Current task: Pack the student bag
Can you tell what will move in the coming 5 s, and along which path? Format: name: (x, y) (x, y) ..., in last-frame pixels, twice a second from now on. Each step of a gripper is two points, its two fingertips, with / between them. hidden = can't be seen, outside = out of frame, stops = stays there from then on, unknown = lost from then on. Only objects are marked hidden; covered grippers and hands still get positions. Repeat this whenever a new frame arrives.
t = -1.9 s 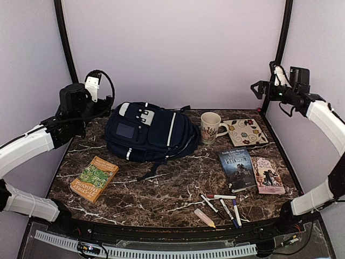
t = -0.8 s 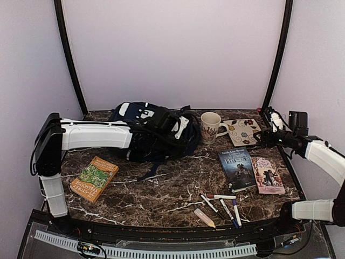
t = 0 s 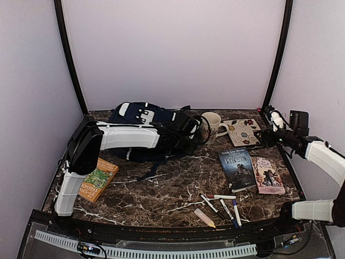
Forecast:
navy backpack: (151, 133) (151, 133) (148, 134) (147, 151) (148, 157) (148, 158) (152, 156) (157, 153) stops
orange Treehouse book: (94, 179) (94, 179) (94, 179) (90, 182) stops
left gripper: (196, 145)/(191, 153) (193, 149)/(191, 152) (179, 157)/(176, 159) (161, 184)/(159, 186) (142, 170)/(137, 180) (115, 161)/(114, 168) (115, 155)/(115, 160) (123, 147)/(123, 151) (136, 147)/(135, 152) (158, 156)/(155, 161) (169, 157)/(165, 161)
right gripper: (254, 133)/(260, 145) (253, 134)/(259, 145) (253, 135)/(258, 145) (251, 138)/(257, 148) (236, 131)/(246, 142) (199, 139)/(206, 145) (187, 149)/(192, 154) (187, 156)/(190, 160) (210, 156)/(216, 160) (241, 162)/(251, 167) (258, 193)/(271, 195)

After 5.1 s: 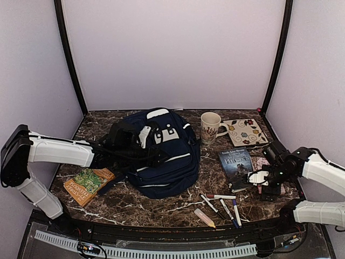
pink Taming of the Shrew book: (268, 175) (268, 175) (268, 169) (268, 167) (268, 167) (268, 167) (268, 167) (268, 163) (261, 112) (228, 99) (201, 101)
left gripper: (170, 156)/(166, 160) (171, 157)/(167, 161) (173, 156)/(170, 160) (175, 154)/(171, 157) (173, 151)/(169, 154) (172, 151)/(169, 154) (172, 151)/(169, 155) (173, 151)/(169, 155) (175, 143)/(171, 148) (178, 127)/(174, 134) (190, 105)/(182, 116)
right gripper: (261, 197)/(274, 200) (262, 193)/(275, 195) (264, 189)/(275, 190) (265, 167)/(277, 169) (262, 181)/(275, 184) (263, 188)/(272, 190) (265, 185)/(270, 190) (266, 177)/(269, 181) (265, 119)/(266, 123) (240, 106)/(240, 110) (212, 110)/(212, 113)

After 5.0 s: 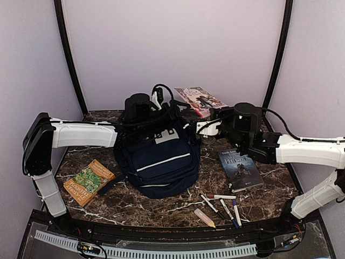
pink Taming of the Shrew book: (201, 101) (201, 103) (197, 107) (195, 109) (172, 113) (177, 122) (185, 121) (186, 120) (184, 120) (196, 119) (217, 116)
left gripper: (190, 105)/(182, 117) (190, 99)/(182, 111) (188, 101)/(181, 111) (186, 105)/(184, 109) (162, 108)/(161, 111) (167, 116)/(165, 119) (174, 115)/(172, 118) (174, 115)/(172, 118) (173, 115)/(171, 118) (171, 125)/(167, 129) (179, 155)/(173, 160)
right gripper: (212, 110)/(212, 113) (210, 112)/(211, 115) (208, 115)/(209, 120) (206, 118)/(208, 124) (207, 109)/(214, 126) (212, 127)/(213, 133) (199, 133)/(205, 135) (199, 135)/(202, 135) (195, 136)/(198, 136) (204, 135)/(207, 135) (226, 134)/(228, 135)

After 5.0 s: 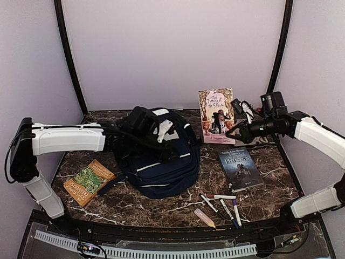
navy backpack: (157, 153) (157, 153) (157, 153) (155, 152) (154, 150) (149, 146) (148, 144) (148, 143) (150, 144) (150, 146) (150, 148)
pink Taming of the Shrew book: (217, 116) (228, 119) (230, 121) (229, 118) (229, 115) (207, 139) (181, 157) (161, 156) (154, 150) (153, 151) (151, 154)
left gripper: (178, 154)/(172, 160) (191, 168)/(184, 173) (195, 171)/(190, 174) (189, 160)/(185, 163) (182, 149)/(180, 152) (173, 125)/(172, 128) (173, 122)/(171, 124) (170, 117)/(169, 119) (170, 117)/(169, 120) (168, 121)/(167, 123) (166, 123)/(164, 125)
right gripper: (226, 134)/(228, 135) (236, 137)/(238, 138) (237, 139)/(239, 139) (237, 136)/(239, 137) (237, 133)/(239, 134) (219, 153)/(221, 153) (194, 167)/(196, 166) (172, 162)/(174, 161) (163, 155)/(165, 154) (166, 160)/(172, 156) (173, 167)/(179, 166)

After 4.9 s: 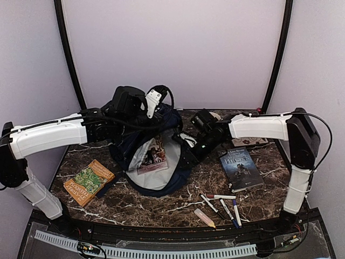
navy backpack: (150, 148) (149, 149) (149, 149) (149, 150) (151, 152) (155, 155) (167, 164) (165, 167) (148, 157) (145, 155) (146, 155)
pink Taming of the Shrew book: (151, 153) (149, 154) (149, 154) hidden hidden hidden hidden (160, 161) hidden hidden hidden
left gripper: (166, 122)/(164, 125) (164, 123)/(163, 125) (164, 123)/(162, 125) (162, 125)/(161, 127) (162, 127)/(160, 129) (161, 130)/(160, 132) (164, 137)/(162, 139) (161, 135)/(159, 137) (153, 126)/(152, 128) (160, 138)/(157, 141) (177, 140)/(172, 147)
right gripper: (180, 167)/(186, 164) (153, 166)/(157, 172) (139, 168)/(144, 172) (138, 164)/(141, 169) (141, 162)/(144, 167) (148, 160)/(152, 165) (169, 162)/(172, 168) (165, 158)/(169, 164) (142, 147)/(146, 154) (164, 147)/(169, 153) (213, 148)/(220, 153)

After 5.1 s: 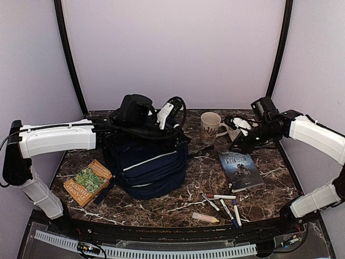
dark blue Wuthering Heights book: (240, 169) (240, 169) (240, 169) (240, 169) (240, 169) (240, 167) (239, 167) (238, 168) (242, 173) (236, 161) (218, 136)
left gripper: (182, 139)/(177, 147) (221, 158)/(218, 163) (228, 161)/(225, 167) (230, 161)/(226, 168) (233, 161)/(226, 169) (233, 157)/(226, 167) (230, 159)/(225, 167) (229, 160)/(226, 165) (236, 165)/(233, 168) (231, 152)/(229, 155) (211, 127)/(209, 130)
right gripper: (229, 149)/(237, 153) (251, 154)/(257, 157) (254, 162)/(259, 163) (251, 164)/(255, 165) (249, 165)/(252, 165) (247, 165)/(251, 165) (246, 165)/(250, 166) (247, 166)/(251, 166) (256, 157)/(261, 159) (260, 136)/(266, 138) (259, 110)/(264, 113)

